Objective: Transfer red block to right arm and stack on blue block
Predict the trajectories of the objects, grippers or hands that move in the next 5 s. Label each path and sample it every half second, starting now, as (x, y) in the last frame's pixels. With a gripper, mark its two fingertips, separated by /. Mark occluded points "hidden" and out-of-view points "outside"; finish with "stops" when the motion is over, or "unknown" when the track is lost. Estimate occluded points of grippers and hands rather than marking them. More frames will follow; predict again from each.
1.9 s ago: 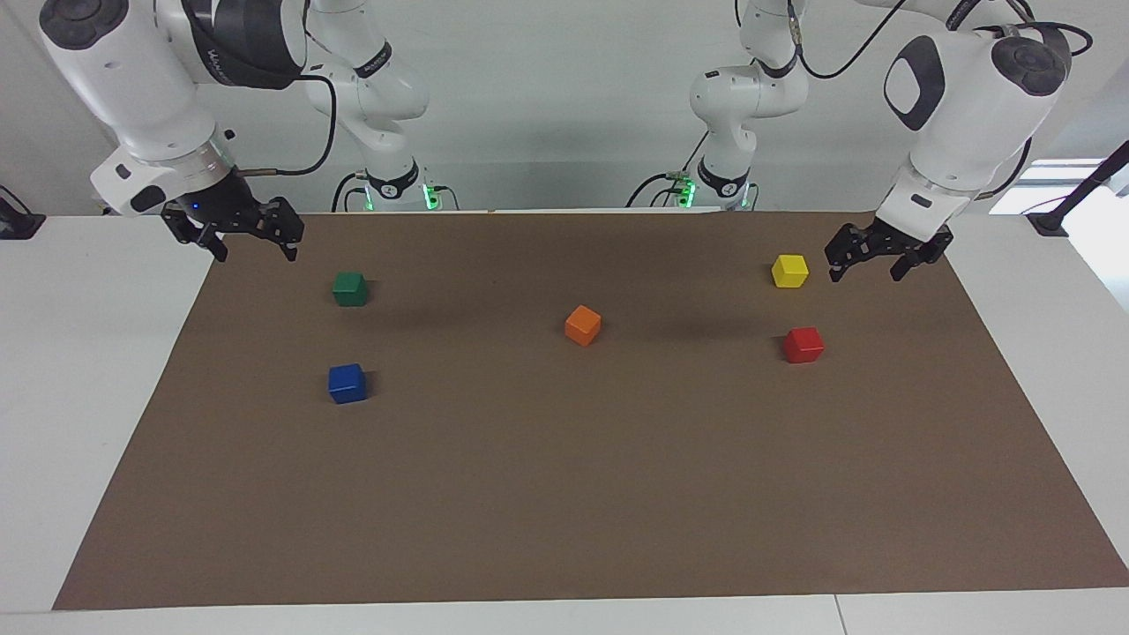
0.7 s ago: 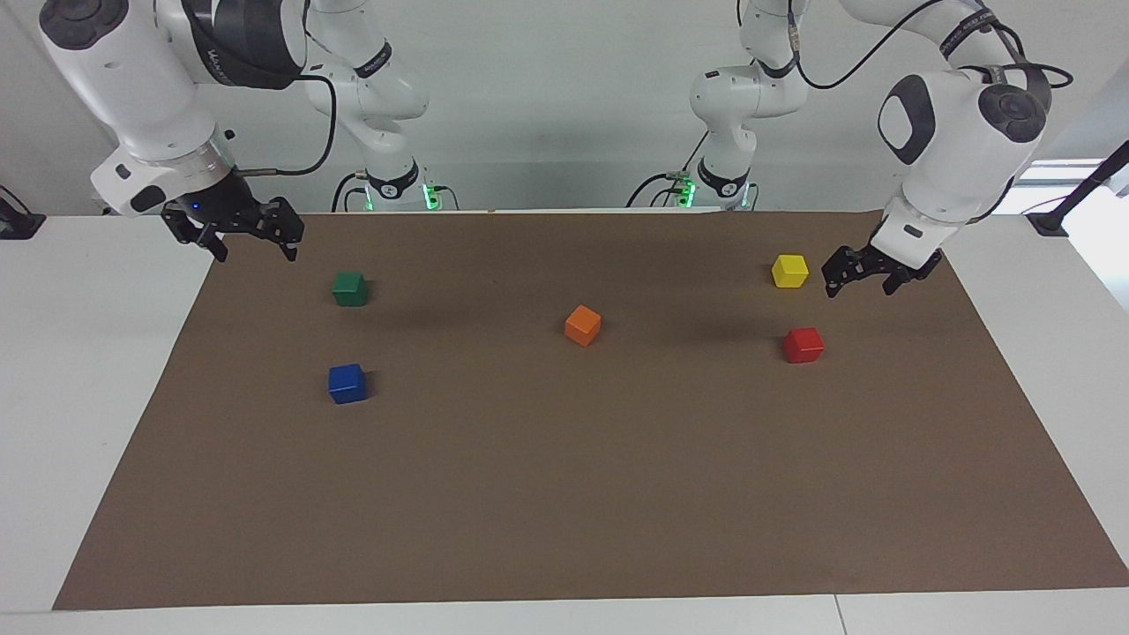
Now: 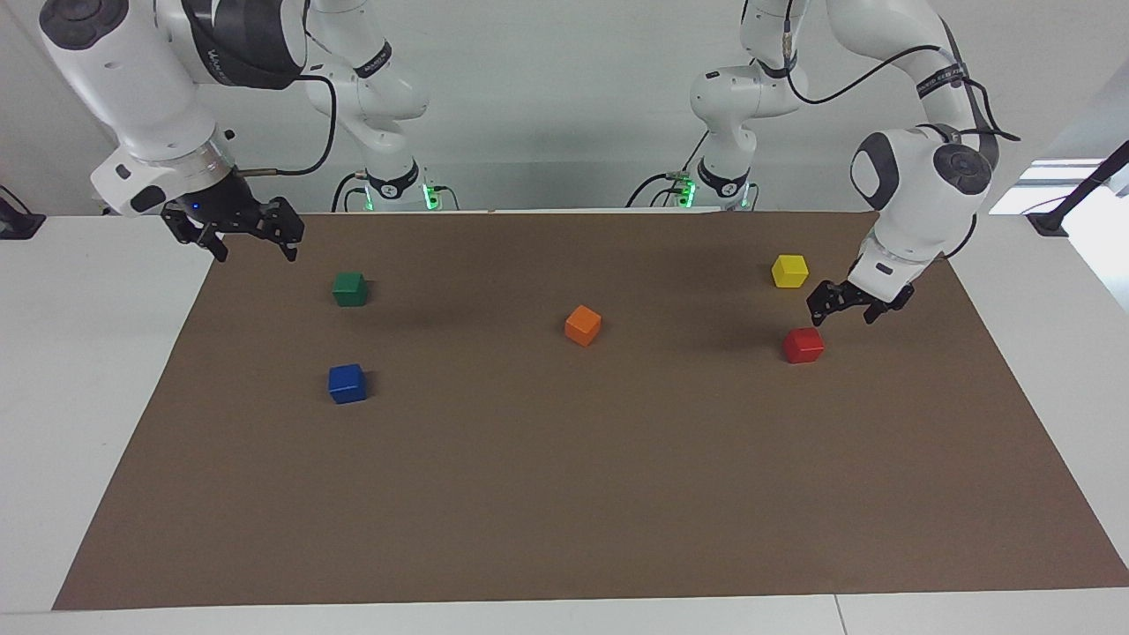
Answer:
red block: (804, 346) (804, 346) (804, 346) (804, 346) (804, 346) (805, 346) (812, 338) (792, 316) (714, 293) (650, 274) (591, 262)
robot's left gripper: (817, 323)/(866, 320) (807, 333)/(853, 329) (795, 340)/(839, 335) (784, 345)/(827, 340) (780, 349)/(823, 343) (783, 352)/(810, 348) (792, 346)/(814, 337) (780, 329)/(792, 311) (695, 308)/(697, 283) (643, 301)/(636, 274) (582, 284)/(574, 256)
robot's right gripper: (220, 254)/(286, 254) (224, 254)/(290, 254) (224, 255)/(290, 254) (232, 266)/(297, 265) (263, 291)/(323, 287) (324, 308)/(375, 295) (383, 306)/(411, 277) (425, 291)/(420, 257) (466, 291)/(432, 260) (497, 282)/(460, 252) (523, 283)/(490, 252)

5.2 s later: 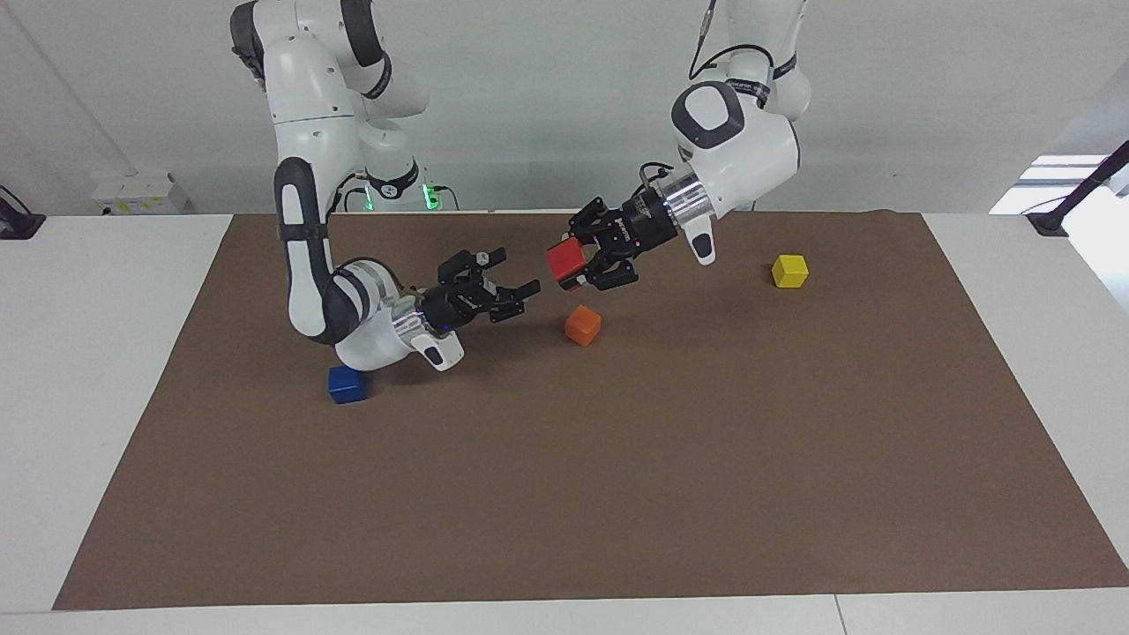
red block: (566, 261) (556, 263) (556, 262) (557, 261) (558, 263) (558, 263) (561, 267) (564, 272) (552, 277) (537, 281) (468, 309)
robot's left gripper: (561, 284)/(550, 257) (551, 286)/(539, 259) (549, 288)/(538, 262) (549, 284)/(540, 258) (550, 284)/(540, 259) (552, 285)/(542, 260) (557, 288)/(543, 255) (567, 293)/(549, 250) (642, 315)/(624, 272) (720, 311)/(713, 278) (784, 271)/(808, 260)
robot's right gripper: (539, 284)/(507, 253) (564, 294)/(539, 263) (567, 294)/(541, 261) (568, 289)/(544, 259) (575, 289)/(558, 265) (575, 288)/(561, 267) (576, 293)/(564, 271) (576, 296)/(565, 273) (573, 303)/(565, 280) (535, 305)/(544, 283) (451, 333)/(476, 322)

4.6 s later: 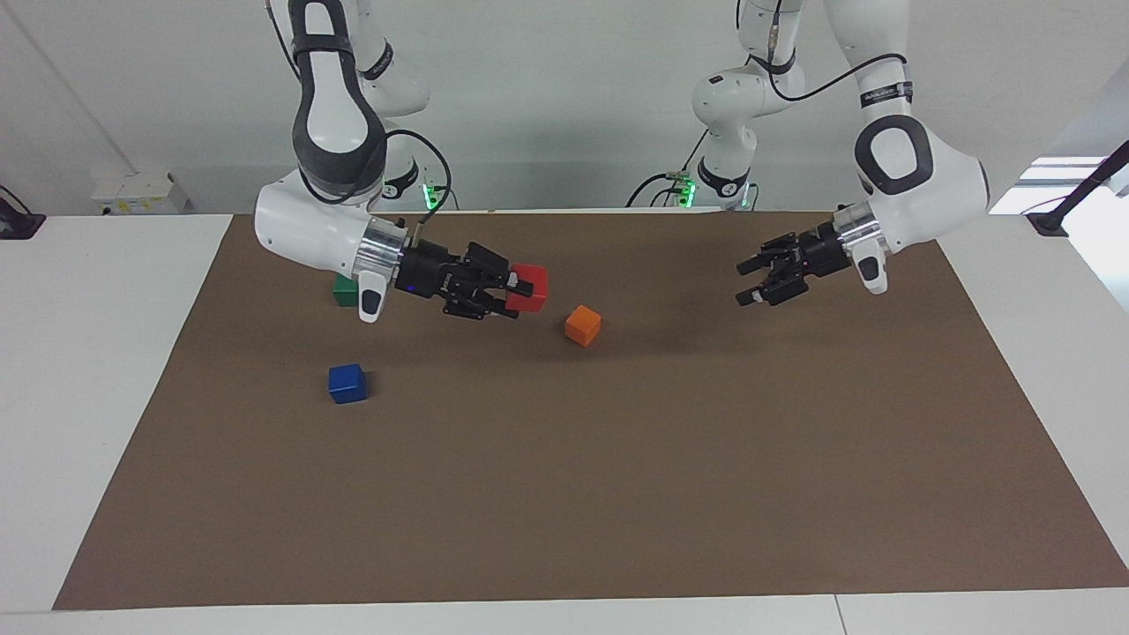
red block: (526, 288) (444, 317) (369, 332) (336, 347) (330, 364) (327, 365) (328, 364) (332, 366) stops
robot's left gripper: (740, 301)/(740, 273) (808, 268)/(839, 262) (833, 273)/(883, 286) (853, 305)/(904, 299) (862, 279)/(914, 271) (852, 269)/(903, 259) (857, 269)/(907, 256) stops
robot's right gripper: (516, 313)/(530, 293) (422, 333)/(450, 324) (342, 339)/(375, 334) (311, 355)/(344, 347) (308, 376)/(339, 367) (305, 380)/(336, 371) (305, 375)/(335, 367) (312, 379)/(341, 371) (312, 381)/(341, 373) stops

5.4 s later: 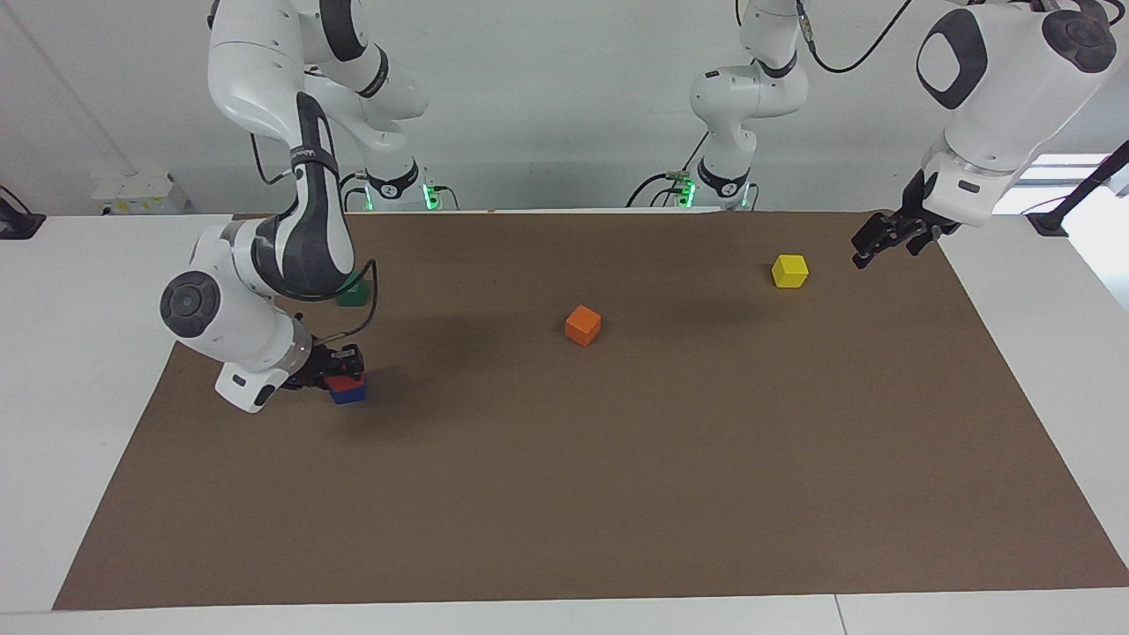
robot's right gripper: (322, 386)/(352, 378) (316, 386)/(346, 379) (316, 386)/(346, 379) (316, 386)/(346, 379) (307, 389)/(354, 377) (304, 389)/(354, 376) (276, 348)/(333, 335) (221, 278)/(284, 268) (214, 245)/(278, 241) (202, 255)/(269, 252) (196, 258)/(264, 256)

